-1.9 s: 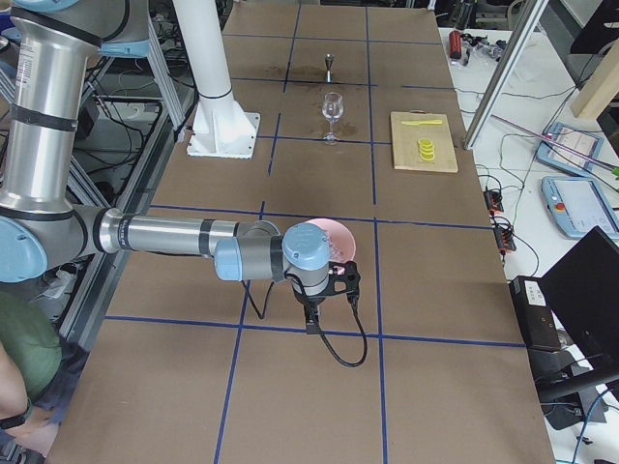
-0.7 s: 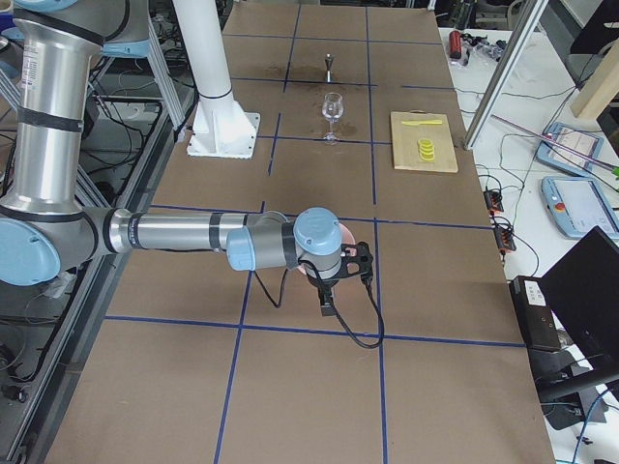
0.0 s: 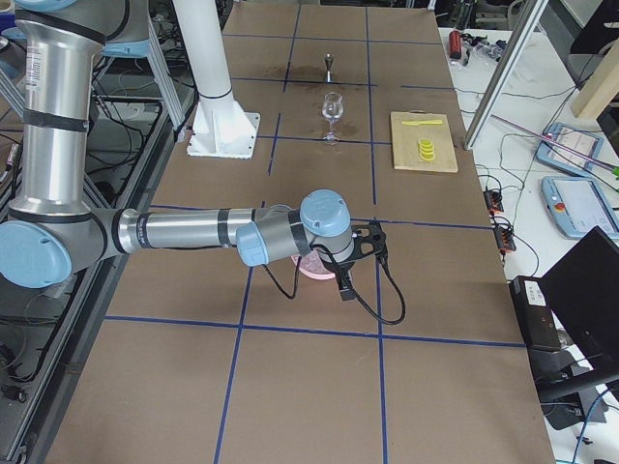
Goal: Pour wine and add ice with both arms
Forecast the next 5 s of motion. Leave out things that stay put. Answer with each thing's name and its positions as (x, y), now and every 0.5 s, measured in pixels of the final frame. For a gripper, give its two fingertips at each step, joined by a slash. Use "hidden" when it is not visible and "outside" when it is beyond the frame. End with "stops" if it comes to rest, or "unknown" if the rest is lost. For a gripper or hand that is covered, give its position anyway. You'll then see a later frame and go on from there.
robot's left gripper: outside outside (368, 4)/(358, 11) (362, 20)/(355, 27) (348, 39)/(343, 48) (337, 48)/(333, 58) (333, 56)/(330, 66) (332, 65)/(329, 75) (332, 69)/(331, 75) stops
robot's right gripper: (341, 260)/(348, 292) (348, 251)/(357, 283) (349, 246)/(358, 278) stops

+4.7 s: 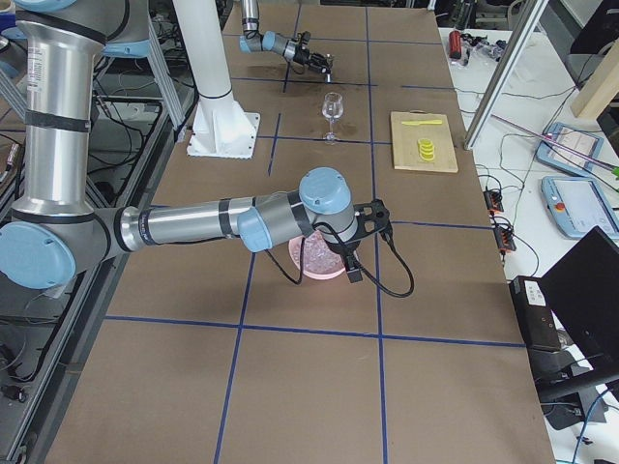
robot's left gripper: (331, 70)/(329, 75) (330, 71)/(329, 76) (330, 72)/(330, 74) (331, 66)/(330, 68) (331, 54)/(329, 57) (325, 59)/(322, 62) (320, 73)/(316, 75) (327, 85)/(323, 87) (334, 89)/(330, 91) (336, 83)/(332, 86) (336, 81)/(331, 84)

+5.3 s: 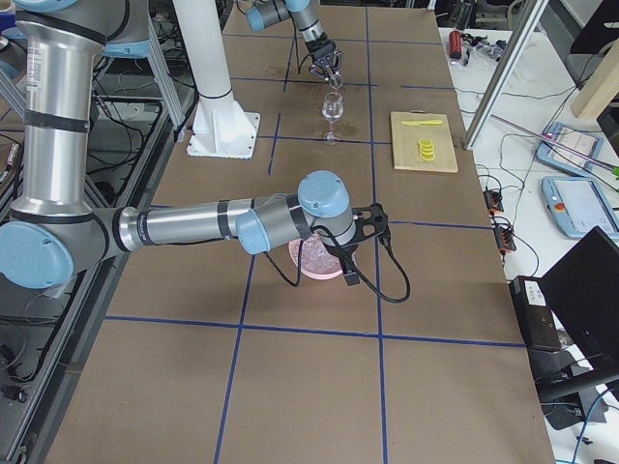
steel jigger: (334, 77) (334, 78) (334, 79) (334, 79) (334, 76) (333, 74) (336, 67) (342, 56) (346, 48) (347, 41) (348, 34)
robot's left gripper: (336, 84)/(332, 87) (336, 84)/(332, 87) (338, 81)/(333, 83) (339, 82)/(334, 85) (337, 82)/(333, 84) (337, 78)/(333, 80) (343, 66)/(339, 69) (346, 59)/(342, 63) (350, 56)/(346, 59) (346, 50)/(343, 53) (350, 40)/(348, 43)

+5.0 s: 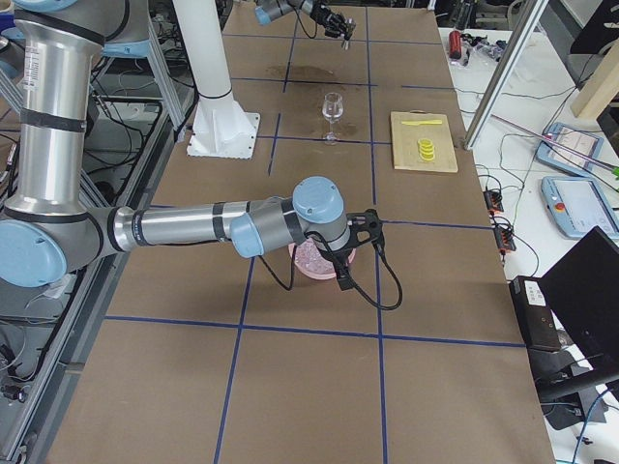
steel jigger: (348, 34) (348, 39) (343, 48) (337, 58) (333, 64) stops
robot's left gripper: (350, 40)/(348, 43) (351, 44)/(350, 47) (343, 56)/(342, 58) (338, 66)/(337, 68) (335, 70)/(334, 72) stops

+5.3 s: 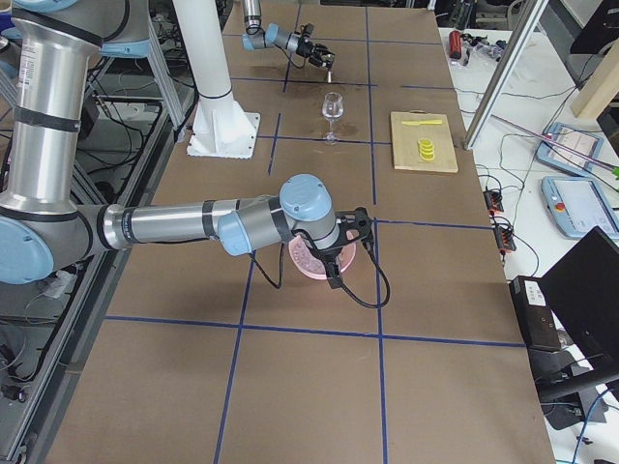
robot's left gripper: (334, 60)/(331, 69) (336, 45)/(332, 54) (337, 39)/(332, 47) (350, 37)/(343, 48) (365, 26)/(358, 39) (369, 10)/(364, 23) (347, 3)/(345, 10) (336, 9)/(336, 15) stops
robot's right gripper: (332, 248)/(339, 281) (332, 248)/(339, 281) (333, 248)/(340, 280) (333, 247)/(340, 280) (333, 247)/(340, 280) (333, 246)/(340, 278) (335, 226)/(340, 258) (335, 197)/(338, 223) (334, 202)/(337, 226) (323, 215)/(327, 238) (319, 233)/(322, 254)

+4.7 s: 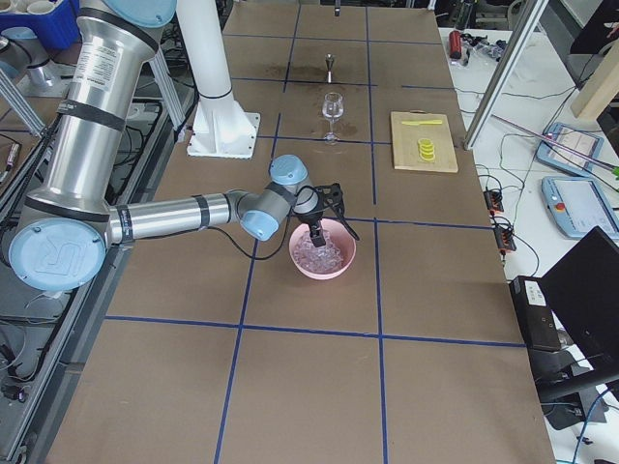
clear ice cube: (319, 259) (319, 259) (319, 259) (319, 258) (321, 246) (327, 219) (328, 183) (327, 144) (326, 106) (327, 93) (329, 93)
robot's left gripper: (335, 14)/(335, 20) (335, 14)/(335, 20) (335, 14)/(335, 20) (334, 14)/(334, 20) (334, 14)/(334, 20) (335, 11)/(335, 18) (331, 8)/(332, 14) outside outside stops
robot's right gripper: (319, 222)/(323, 245) (320, 239)/(322, 259) (320, 245)/(322, 263) (321, 250)/(322, 259) (323, 243)/(324, 248) (328, 215)/(329, 221) (340, 190)/(341, 196) (346, 140)/(347, 145) (328, 97)/(328, 102) (326, 89)/(326, 93) (330, 91)/(330, 95)

